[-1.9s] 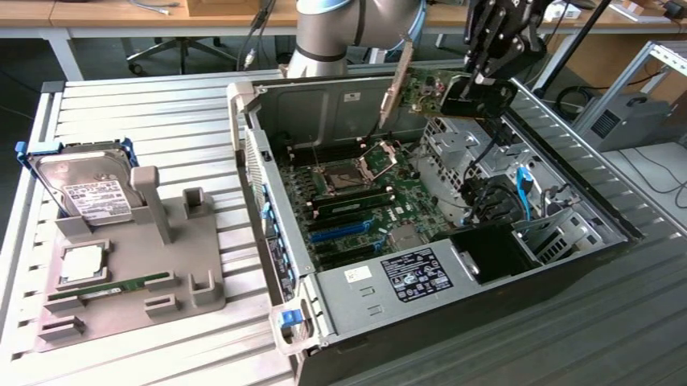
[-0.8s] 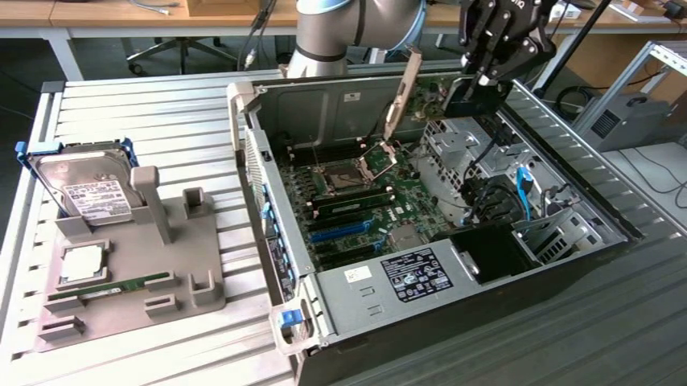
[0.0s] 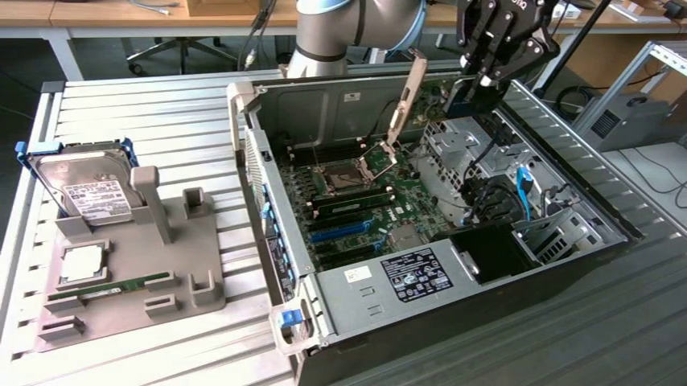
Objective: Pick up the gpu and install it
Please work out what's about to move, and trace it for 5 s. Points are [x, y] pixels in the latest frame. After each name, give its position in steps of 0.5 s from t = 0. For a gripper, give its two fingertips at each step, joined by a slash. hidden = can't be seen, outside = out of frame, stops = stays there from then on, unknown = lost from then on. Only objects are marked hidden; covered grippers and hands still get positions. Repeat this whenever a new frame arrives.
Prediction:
green graphics card with black heatsink: [448, 99] [447, 100] [446, 102] [445, 103] [444, 105] [441, 109] [439, 114] [437, 119] [431, 122] [424, 124] [417, 125]
gripper: [465, 84]/[473, 92] [465, 84]/[473, 93] [463, 86]/[471, 94] [462, 86]/[469, 95] [461, 89]/[468, 97] [458, 94]/[465, 103] [455, 102]/[462, 110] [453, 107]/[459, 115] [451, 109]/[458, 118] [450, 110]/[457, 119] [442, 111]/[448, 120]

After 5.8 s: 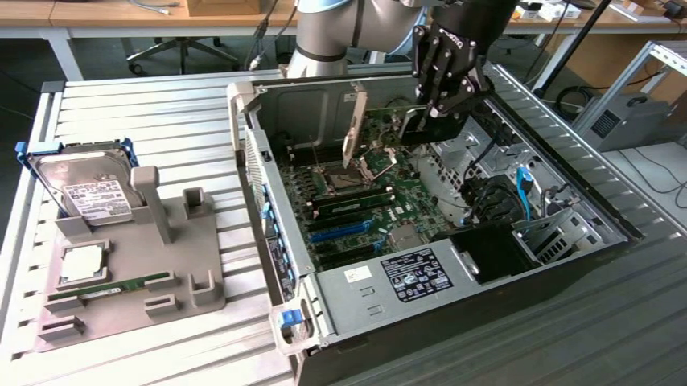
green graphics card with black heatsink: [405, 128] [402, 131] [398, 135] [395, 139] [392, 142] [390, 146] [388, 149] [387, 152] [385, 155] [380, 159] [374, 161]
gripper: [420, 113]/[426, 122] [416, 114]/[422, 123] [414, 116]/[420, 125] [412, 121]/[418, 130] [409, 126]/[415, 135] [406, 131]/[412, 140] [404, 137]/[409, 146] [402, 141]/[407, 150] [400, 143]/[406, 152] [398, 144]/[403, 153] [390, 145]/[395, 154]

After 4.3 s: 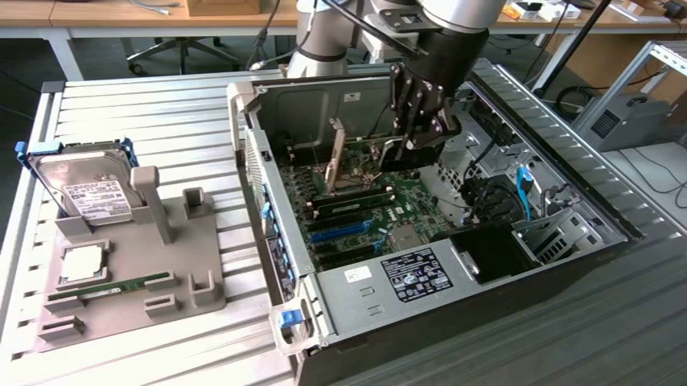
green graphics card with black heatsink: [383, 158] [376, 160] [373, 163] [371, 166] [368, 171] [365, 176] [364, 179] stops
gripper: [399, 143]/[404, 152] [393, 145]/[398, 154] [389, 146]/[394, 155] [387, 150]/[392, 160] [384, 157]/[389, 166] [382, 163]/[386, 172] [380, 166]/[385, 175] stops

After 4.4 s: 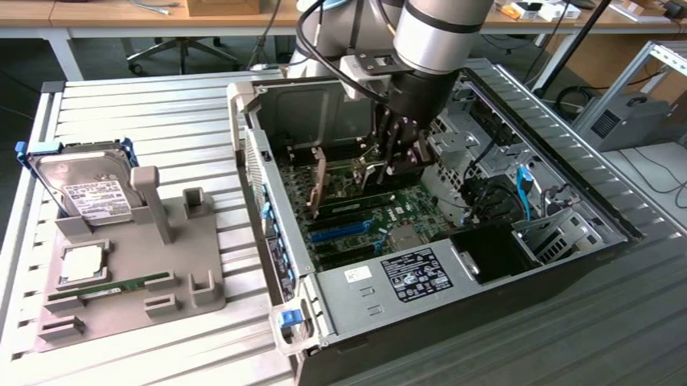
green graphics card with black heatsink: [365, 180] [364, 184] [364, 188] [363, 192] [363, 195] [363, 199] [363, 202] [360, 202] [357, 203] [355, 204] [352, 205]
gripper: [381, 167]/[385, 176] [382, 170]/[387, 179] [382, 172]/[386, 181] [380, 176]/[385, 185] [378, 181]/[383, 190] [377, 183]/[382, 192] [379, 187]/[384, 196] [373, 188]/[378, 197] [369, 189]/[373, 198] [367, 191]/[371, 201] [364, 192]/[368, 202]

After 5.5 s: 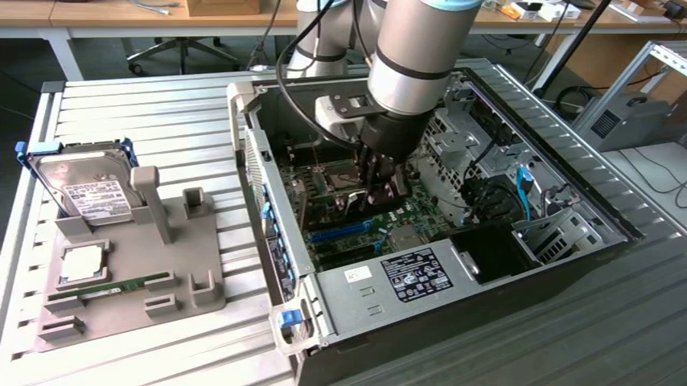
green graphics card with black heatsink: [351, 206] [349, 207] [348, 208] [348, 208] [344, 208] [341, 209] [340, 211] stops
gripper: [364, 194]/[368, 204] [362, 195]/[366, 204] [362, 195]/[366, 204] [361, 195]/[365, 205] [358, 196]/[362, 205] [356, 196]/[360, 206] [354, 197]/[358, 207] [354, 199]/[358, 208] stops

